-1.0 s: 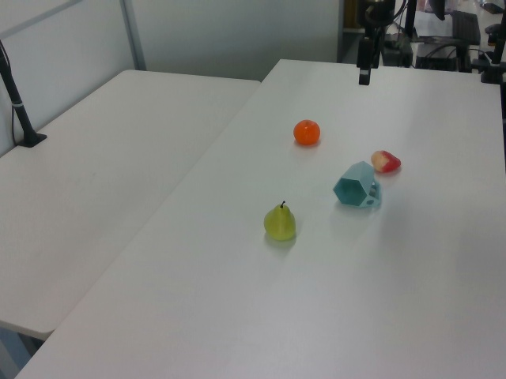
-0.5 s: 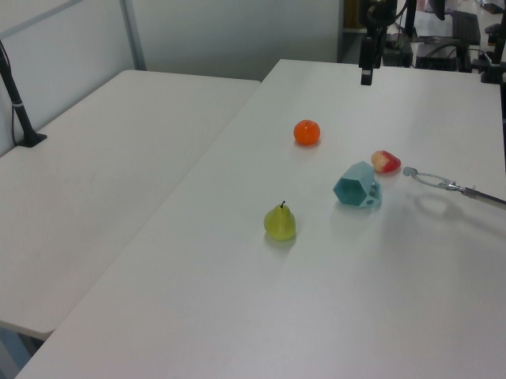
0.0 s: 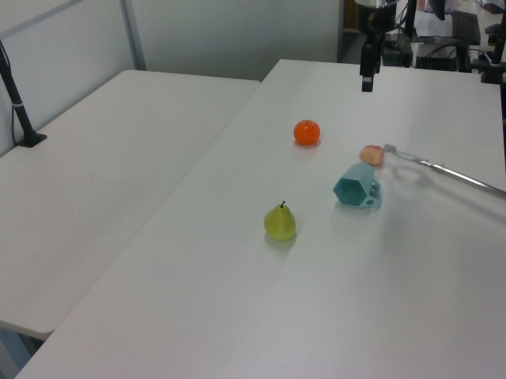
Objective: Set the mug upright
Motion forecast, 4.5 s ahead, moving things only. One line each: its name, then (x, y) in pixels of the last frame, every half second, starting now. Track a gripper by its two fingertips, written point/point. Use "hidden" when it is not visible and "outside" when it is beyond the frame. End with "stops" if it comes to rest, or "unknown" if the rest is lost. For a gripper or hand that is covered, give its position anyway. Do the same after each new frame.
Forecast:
teal faceted mug: (357, 186) (357, 186) (357, 186) (357, 186) (359, 186) (361, 164) (351, 168) (340, 177) (337, 184) (337, 189)
red and yellow peach: (372, 155) (355, 155) (355, 156) hidden hidden hidden (355, 156) stops
metal reacher tool: (443, 169) (470, 218) hidden hidden hidden hidden hidden hidden hidden hidden
gripper: (376, 74)/(368, 91) (369, 96)/(361, 121) (357, 128)/(350, 161) (356, 154)/(350, 190) (363, 164)/(359, 186) (365, 158)/(365, 162) (361, 147)/(361, 151) (337, 174)/(336, 176) (337, 172)/(337, 175) (334, 173)/(336, 182)

